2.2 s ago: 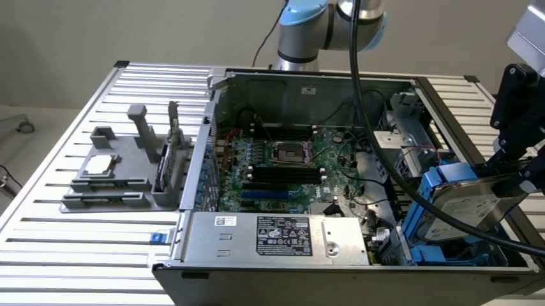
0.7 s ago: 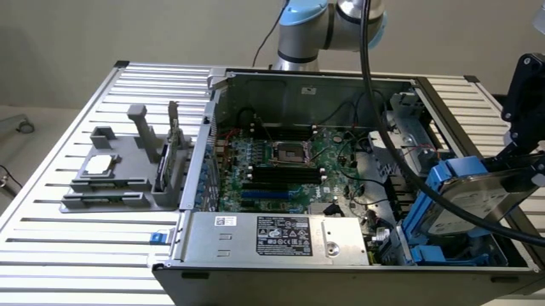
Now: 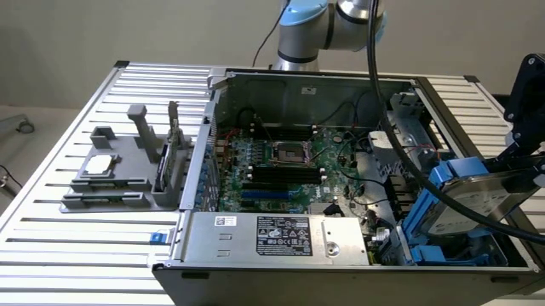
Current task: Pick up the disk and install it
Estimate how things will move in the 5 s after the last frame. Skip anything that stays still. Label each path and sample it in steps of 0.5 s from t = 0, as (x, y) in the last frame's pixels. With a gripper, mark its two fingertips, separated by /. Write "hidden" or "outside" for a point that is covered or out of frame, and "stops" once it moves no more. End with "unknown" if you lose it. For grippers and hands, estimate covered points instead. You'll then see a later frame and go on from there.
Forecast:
gripper: (500, 173)/(512, 191) (501, 174)/(514, 192) (501, 175)/(514, 193) (500, 176)/(513, 194) (501, 177)/(514, 195) (501, 178)/(514, 196) (498, 179)/(511, 198) (494, 179)/(506, 198) (490, 179)/(503, 197) (493, 177)/(506, 196) (496, 176)/(509, 194)

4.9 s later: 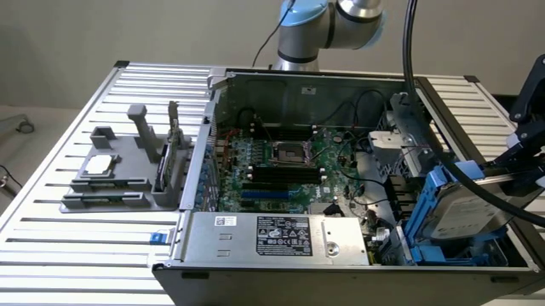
gripper: (496, 176)/(509, 195) (495, 175)/(508, 194) (494, 176)/(507, 194) (495, 178)/(507, 197) (496, 181)/(508, 199) (498, 182)/(510, 200) (499, 182)/(511, 200) (496, 174)/(518, 207) (496, 173)/(520, 208) (494, 170)/(518, 205) (493, 164)/(516, 198)

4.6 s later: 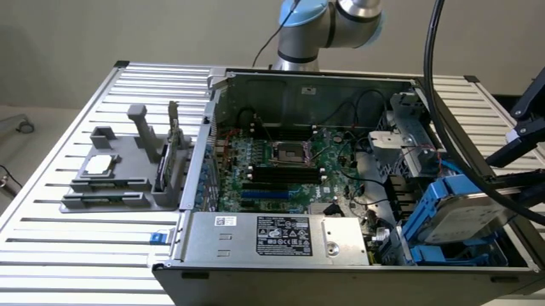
gripper: (493, 169)/(517, 204) (493, 163)/(516, 197) (499, 160)/(522, 194) (502, 159)/(526, 192) (507, 163)/(524, 188) (512, 166)/(526, 185) (516, 165)/(529, 184) (516, 165)/(530, 184) (514, 159)/(535, 190) stops

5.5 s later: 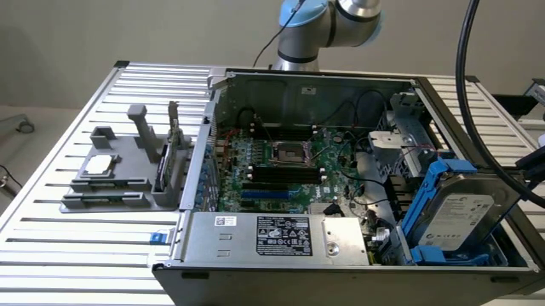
gripper: (520, 170)/(529, 182) (514, 171)/(520, 180) (495, 170)/(503, 182) (487, 163)/(503, 188) (485, 162)/(501, 187) (481, 160)/(497, 185) (478, 159)/(493, 182) (477, 160)/(492, 183) (479, 166)/(496, 189) (479, 171)/(496, 194) (479, 174)/(496, 197)

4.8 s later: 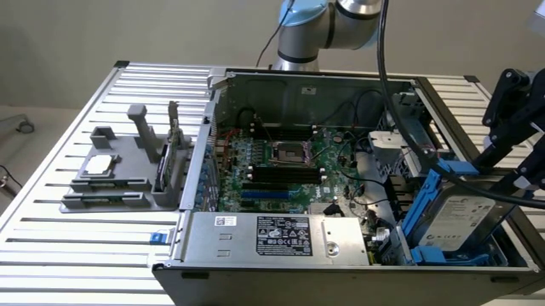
gripper: (479, 173)/(496, 196) (480, 177)/(496, 198) (482, 181)/(494, 196) (484, 183)/(496, 199) (489, 192)/(502, 208) (492, 196)/(505, 213) stops

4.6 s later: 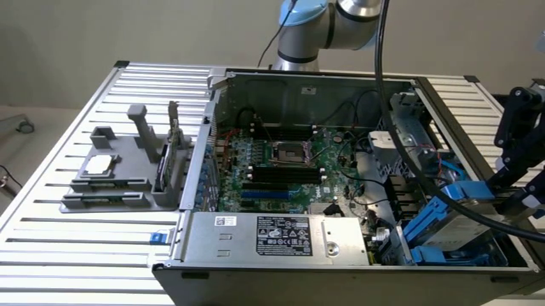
hard disk in blue caddy: (462, 222) (462, 222) (463, 222) (463, 220) (464, 218) (464, 216) (463, 213) (460, 217) (453, 226) (447, 234) (441, 242)
gripper: (491, 196)/(502, 213) (490, 196)/(502, 213) (491, 196)/(502, 213) (493, 194)/(504, 210) (495, 191)/(507, 207) (493, 187)/(505, 204) (491, 182)/(502, 199) (492, 184)/(502, 200) (493, 185)/(504, 202) (492, 182)/(508, 207) (491, 178)/(512, 212)

